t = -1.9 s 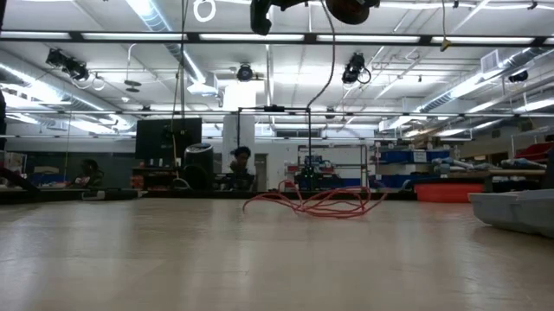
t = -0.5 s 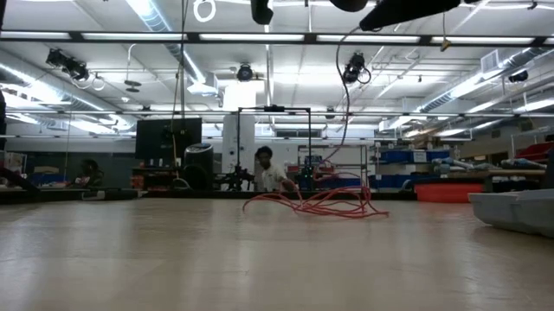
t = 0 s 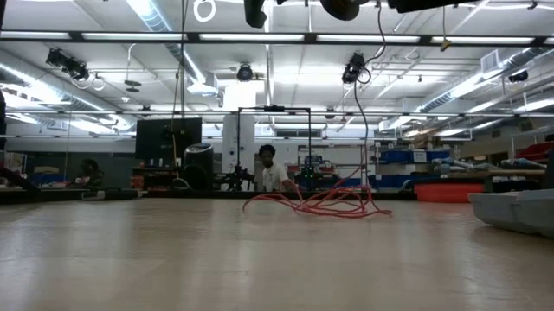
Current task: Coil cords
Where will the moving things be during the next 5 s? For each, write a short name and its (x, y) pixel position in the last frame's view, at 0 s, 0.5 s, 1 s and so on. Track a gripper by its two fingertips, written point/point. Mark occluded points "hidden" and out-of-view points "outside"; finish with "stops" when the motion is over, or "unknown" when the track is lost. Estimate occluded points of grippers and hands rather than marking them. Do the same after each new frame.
robot's right gripper: (398, 9)/(390, 4) (393, 33)/(385, 16) (386, 56)/(379, 44) (373, 62)/(373, 62) (383, 39)/(381, 34) (373, 57)/(367, 46) (364, 63)/(363, 62) (335, 5)/(335, 5) (338, 5)/(338, 5) (361, 35)/(361, 34) outside

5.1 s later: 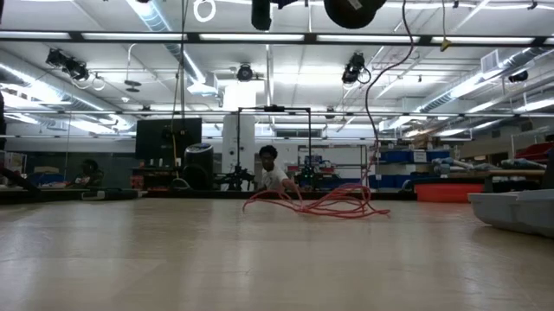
black spool: (351, 5) (339, 11) (328, 17) (319, 32) (312, 37) (311, 38) (309, 37) (323, 29) (318, 0) (310, 0) hidden
robot's left gripper: outside outside (311, 5)/(311, 5) (305, 20)/(305, 20) (300, 21)/(300, 21) (300, 22)/(300, 22) (300, 20)/(300, 20) (291, 7)/(293, 2) (298, 23)/(300, 17) (319, 41)/(324, 29) (318, 42)/(325, 30)
robot's right gripper: outside outside (358, 1)/(354, 8) (358, 16)/(354, 22) (345, 22)/(342, 29) (322, 23)/(320, 31) (312, 33)/(312, 33) (327, 22)/(327, 22) outside outside outside

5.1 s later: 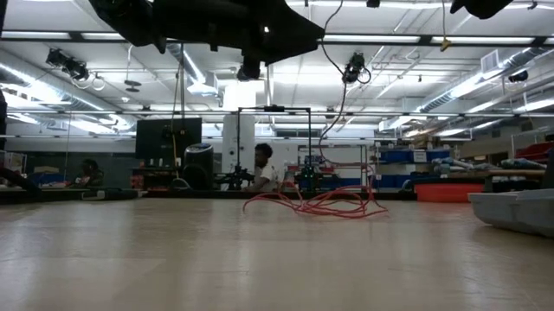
black spool: hidden (302, 0) hidden hidden (337, 43) (338, 57) (340, 81) (337, 56) (334, 32) (331, 35) (327, 40)
robot's left gripper: (318, 44)/(324, 33) (318, 49)/(325, 38) (322, 48)/(325, 42) (310, 78)/(310, 78) (288, 74)/(288, 74) (300, 21)/(300, 21) (303, 7)/(303, 7) (318, 9)/(318, 9) (337, 71)/(337, 71) (344, 39)/(344, 39) (347, 35)/(347, 35)
robot's right gripper: outside outside outside outside (332, 1)/(332, 1) (346, 56)/(346, 56) (344, 69)/(344, 69) (340, 41)/(340, 41) (341, 20)/(341, 20) (341, 22)/(341, 22) (335, 27)/(335, 28)

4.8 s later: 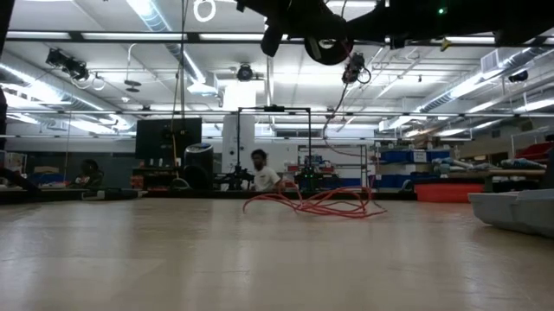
black spool: (329, 41) (325, 44) (322, 55) (319, 62) (319, 60) (319, 60) (319, 60) (319, 62) (321, 57) (323, 42) (322, 36)
robot's left gripper: (345, 31)/(345, 31) (353, 47)/(353, 47) (355, 42)/(355, 42) (353, 30)/(353, 30) (351, 38)/(351, 38) (351, 18)/(351, 18) (356, 8)/(356, 8) (373, 7)/(373, 7) (377, 16)/(377, 16) outside outside
robot's right gripper: (337, 30)/(337, 30) (330, 35)/(330, 35) (326, 38)/(326, 38) (327, 54)/(327, 54) (327, 52)/(327, 52) (326, 52)/(326, 52) (326, 51)/(326, 51) (326, 52)/(326, 52) (328, 50)/(328, 50) (330, 33)/(330, 33) (330, 33)/(330, 33)

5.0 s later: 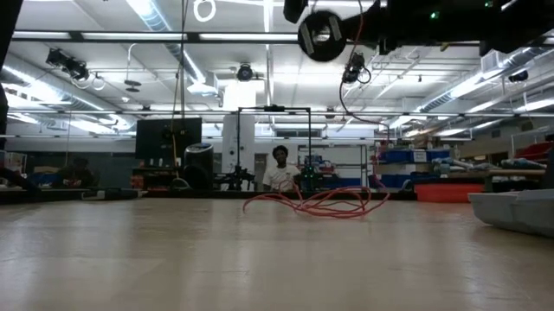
black spool: (322, 35) (325, 36) (328, 36) (329, 39) (329, 45) stops
robot's left gripper: outside (354, 7)/(354, 7) (360, 14)/(360, 14) (367, 35)/(367, 35) (364, 37)/(368, 33) (381, 5)/outside (382, 3)/outside outside outside outside outside
robot's right gripper: (330, 29)/(330, 29) (337, 25)/(337, 25) (336, 25)/(336, 25) (336, 32)/(336, 32) (336, 35)/(336, 36) (336, 37)/(336, 37) (336, 38)/(336, 38) (336, 43)/(336, 43) (336, 43)/(336, 43) (336, 38)/(336, 38) (336, 43)/(336, 43)

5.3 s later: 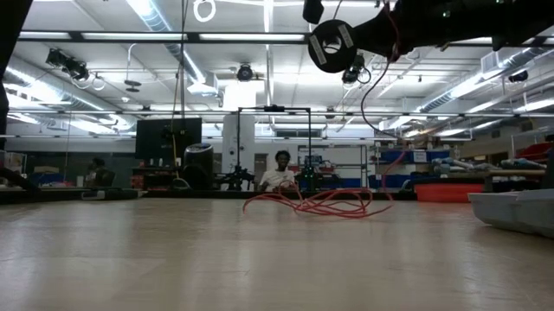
black spool: (332, 46) (335, 52) (341, 43) (341, 44) (341, 44) (341, 40) (340, 35) (339, 37) (339, 39) (344, 42) (352, 46)
robot's left gripper: outside outside (371, 22)/(383, 7) (371, 21)/(383, 7) outside outside outside (381, 26)/(393, 12) (384, 35)/(397, 22) (375, 50)/(388, 38) (359, 30)/(369, 18)
robot's right gripper: (339, 39)/(339, 39) (341, 43)/(341, 43) (348, 33)/(348, 33) (348, 34)/(348, 34) (348, 35)/(348, 35) (347, 33)/(347, 33) (343, 23)/(343, 23) (344, 30)/(344, 30) (345, 30)/(345, 30) (345, 31)/(345, 31) (359, 38)/(359, 38)

